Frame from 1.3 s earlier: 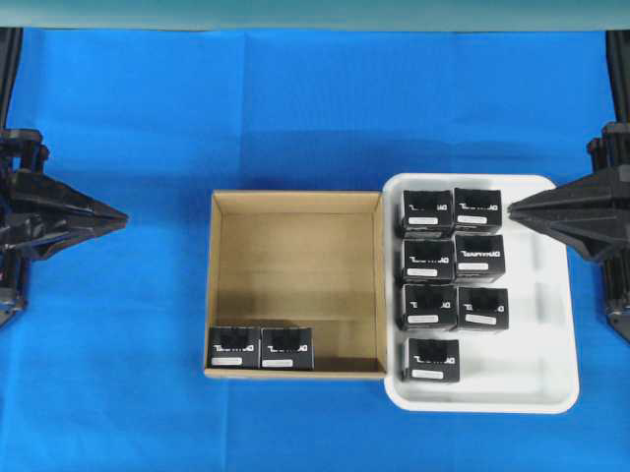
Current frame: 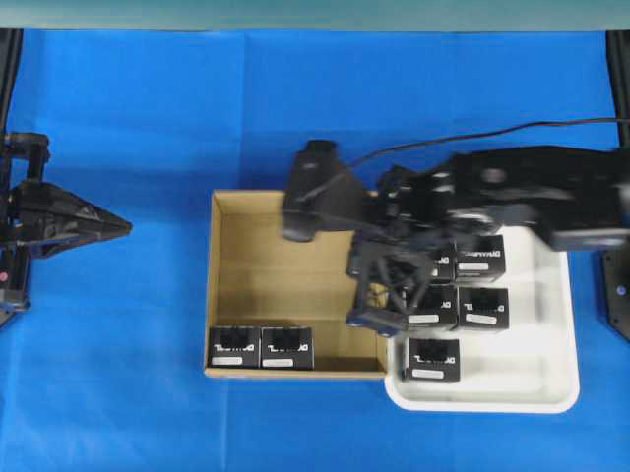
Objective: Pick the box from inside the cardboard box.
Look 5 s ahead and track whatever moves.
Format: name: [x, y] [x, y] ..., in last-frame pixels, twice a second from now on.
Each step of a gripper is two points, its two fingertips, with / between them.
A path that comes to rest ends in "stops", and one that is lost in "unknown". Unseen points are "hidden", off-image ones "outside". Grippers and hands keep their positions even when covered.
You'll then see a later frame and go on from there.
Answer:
small black box with white label: [286, 348] [286, 348] [286, 348] [286, 348] [286, 348] [286, 348] [287, 343] [287, 338] [287, 329] [287, 319] [286, 314]
robot's right gripper: [351, 279]/[351, 276] [313, 295]/[313, 290] [302, 355]/[297, 291] [295, 359]/[294, 292] [281, 367]/[283, 306] [274, 368]/[277, 309] [279, 375]/[281, 316] [279, 353]/[281, 294] [278, 335]/[280, 276] [279, 354]/[274, 291] [285, 343]/[276, 281]

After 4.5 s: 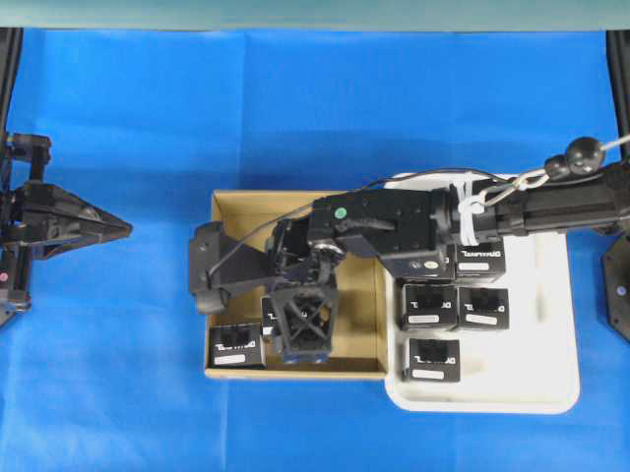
small black box with white label: [287, 317] [286, 313] [285, 312] [287, 306] [353, 297] [435, 314] [500, 351] [500, 359] [492, 361] [489, 363] [488, 365]
robot's right gripper: [281, 353]/[276, 289] [284, 344]/[275, 281] [290, 347]/[280, 287] [286, 332]/[280, 292] [333, 298]/[328, 250] [446, 355]/[441, 305] [507, 382]/[500, 334] [504, 387]/[498, 344] [491, 388]/[486, 347] [488, 388]/[488, 347] [485, 400]/[484, 338]

